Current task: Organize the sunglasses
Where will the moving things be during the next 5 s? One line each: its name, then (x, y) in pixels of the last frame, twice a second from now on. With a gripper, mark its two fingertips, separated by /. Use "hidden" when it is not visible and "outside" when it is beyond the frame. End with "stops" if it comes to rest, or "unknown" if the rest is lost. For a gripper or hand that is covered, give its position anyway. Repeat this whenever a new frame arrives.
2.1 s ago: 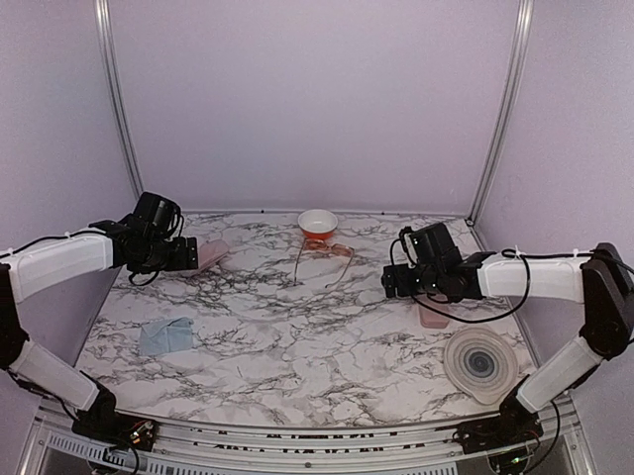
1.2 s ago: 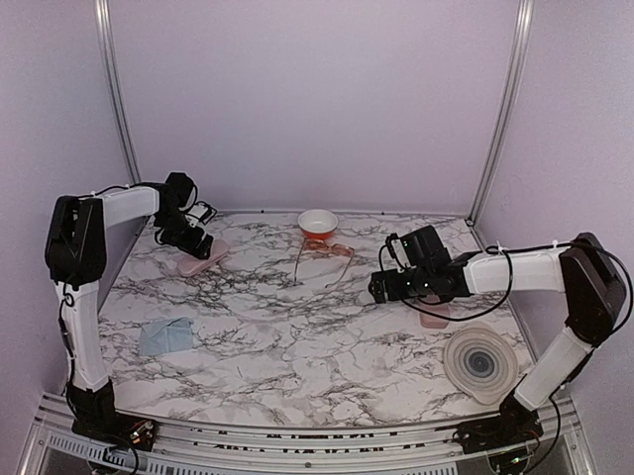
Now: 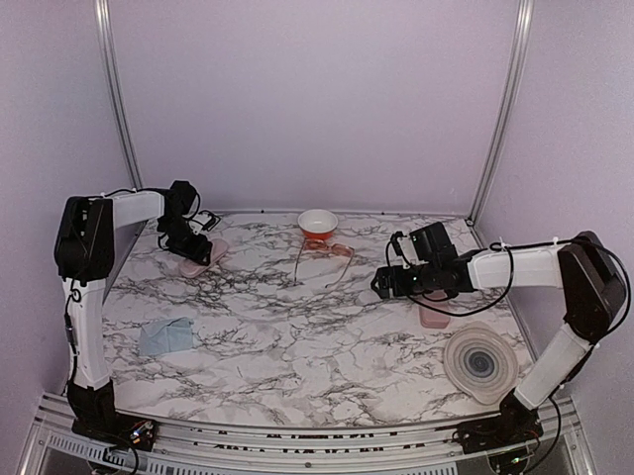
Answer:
pink clamshell glasses case: (204, 257) (205, 258) (210, 260) (229, 268) (255, 262) (272, 256) (289, 249) (294, 249) stops
robot's left gripper: (190, 257)/(208, 264) (192, 257)/(210, 265) (195, 259)/(211, 265) (218, 269)/(236, 272) (243, 273)/(260, 271) (270, 261)/(283, 254) (280, 260)/(292, 254) (283, 263)/(296, 257) stops
robot's right gripper: (373, 285)/(404, 282) (373, 285)/(404, 282) (374, 284)/(405, 281) (367, 275)/(400, 273) (324, 269)/(356, 271) (312, 250)/(338, 259) (306, 249)/(330, 259) (301, 247)/(325, 257) (302, 247)/(328, 258) (305, 249)/(332, 259) (309, 251)/(332, 259)

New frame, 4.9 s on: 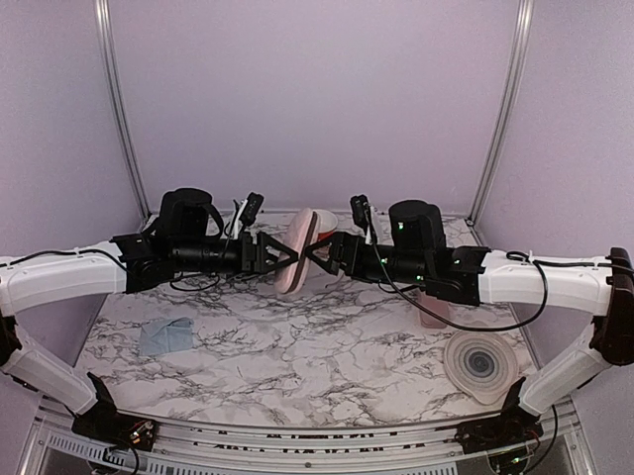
pink clamshell glasses case: (297, 251) (297, 256) (301, 260) (310, 258) (321, 253) (327, 254) (334, 262) (343, 288) (348, 319) (354, 339) (353, 342)
robot's left gripper: (284, 264)/(297, 258) (283, 267)/(298, 262) (287, 272)/(302, 268) (294, 270)/(307, 265) (305, 263)/(312, 257) (308, 269)/(313, 265) (287, 281)/(302, 279) (223, 291)/(256, 293) (205, 306)/(240, 308) stops
robot's right gripper: (308, 251)/(334, 259) (307, 256)/(321, 260) (303, 264)/(312, 267) (315, 264)/(318, 265) (326, 260)/(329, 261) (334, 263)/(337, 264) (349, 263)/(353, 263) (363, 287)/(368, 285) (364, 320)/(368, 316) (355, 329)/(361, 317) (350, 320)/(358, 305)

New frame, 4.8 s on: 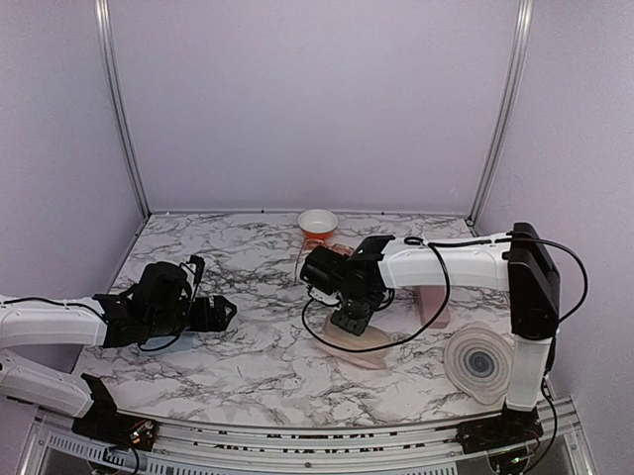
pink rectangular glasses case: (432, 300) (432, 300) (432, 300) (432, 300) (430, 300) (406, 306) (383, 311) (380, 313) (379, 313) (378, 313) (374, 313)
robot's left gripper: (203, 309)/(235, 309) (204, 310)/(236, 310) (207, 313)/(239, 313) (210, 313)/(239, 314) (269, 318)/(291, 318) (303, 338)/(323, 336) (308, 347)/(316, 346) (308, 354)/(316, 353) stops
robot's right gripper: (352, 324)/(360, 310) (342, 302)/(360, 279) (415, 285)/(449, 275) (435, 289)/(462, 291) (421, 292)/(441, 295) (398, 302)/(417, 302) (379, 308)/(397, 307) (359, 315)/(376, 311) (354, 315)/(371, 311) (386, 275)/(409, 276) (368, 300)/(388, 300)

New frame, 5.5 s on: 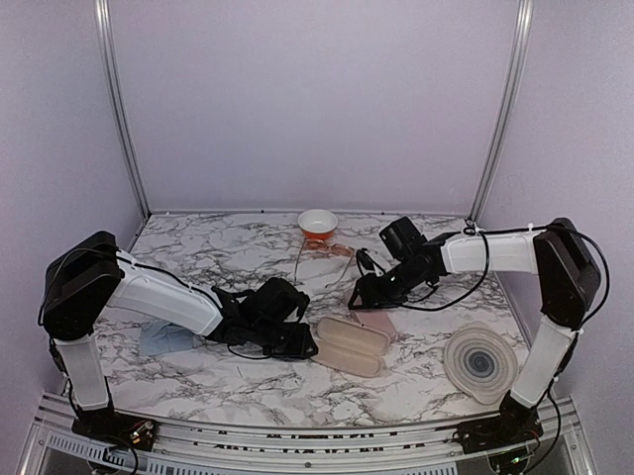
pink rectangular glasses case: (371, 314) (371, 314) (364, 317) (355, 321) stops
robot's left gripper: (309, 353)/(317, 352) (309, 352)/(316, 352) (309, 352)/(316, 352) (309, 352)/(317, 351) (305, 351)/(321, 350) (290, 318)/(312, 316) (200, 321)/(220, 320) (182, 332)/(199, 332) (182, 339)/(195, 340) (186, 341)/(194, 341) (188, 339)/(190, 339)
robot's right gripper: (350, 307)/(368, 306) (370, 291)/(390, 291) (350, 310)/(369, 309) (343, 314)/(360, 313) (343, 296)/(361, 294) (351, 276)/(371, 274) (364, 276)/(385, 274) (375, 285)/(398, 281) (372, 292)/(394, 288) stops

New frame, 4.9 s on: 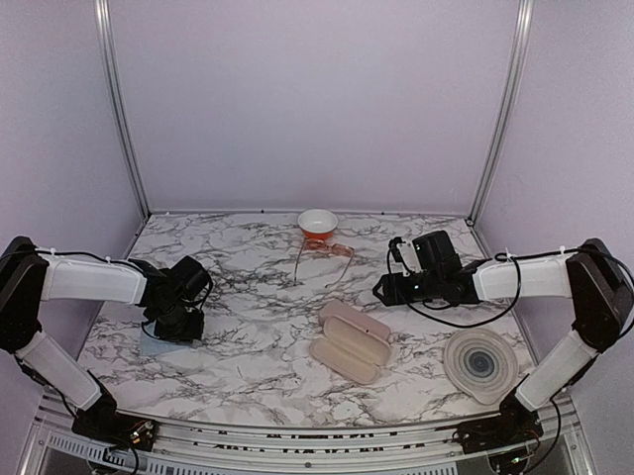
light blue cleaning cloth: (166, 336) (175, 339) (217, 348) (255, 352) (265, 352) stops
robot's left gripper: (188, 339)/(191, 339) (191, 340)/(191, 340) (248, 349)/(248, 349) (292, 362)/(304, 364) (258, 350)/(276, 352) (223, 372)/(237, 376) (232, 371)/(242, 375) (236, 372)/(241, 374) (241, 372)/(241, 372) (232, 373)/(232, 374) (230, 371)/(245, 378)
robot's right gripper: (374, 291)/(395, 288) (375, 291)/(395, 288) (387, 273)/(409, 271) (401, 276)/(424, 275) (374, 287)/(397, 281) (325, 309)/(349, 295) (325, 315)/(349, 300) (327, 320)/(351, 305) (326, 319)/(350, 305) (309, 344)/(331, 326) (305, 343)/(327, 325)

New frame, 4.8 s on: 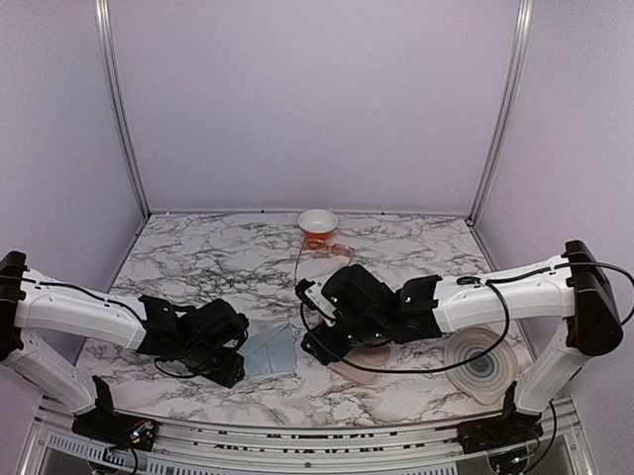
light blue cleaning cloth: (266, 351) (266, 351) (267, 352) (268, 353) (266, 355) (266, 355) (267, 356) (267, 356) (260, 361) (256, 366) (256, 366)
robot's left gripper: (226, 370)/(243, 377) (236, 369)/(244, 374) (239, 368)/(239, 368) (246, 370)/(246, 370) (238, 369)/(249, 374) (245, 374)/(257, 383) (246, 376)/(254, 384) (248, 378)/(249, 378) (227, 386)/(227, 386) stops
robot's right gripper: (303, 347)/(325, 329) (309, 334)/(333, 317) (310, 335)/(334, 318) (310, 336)/(333, 319) (306, 343)/(329, 326) (306, 345)/(328, 327) (307, 342)/(329, 325) (310, 344)/(333, 327) (292, 364)/(313, 346) (275, 386)/(293, 369) (276, 390)/(289, 377)

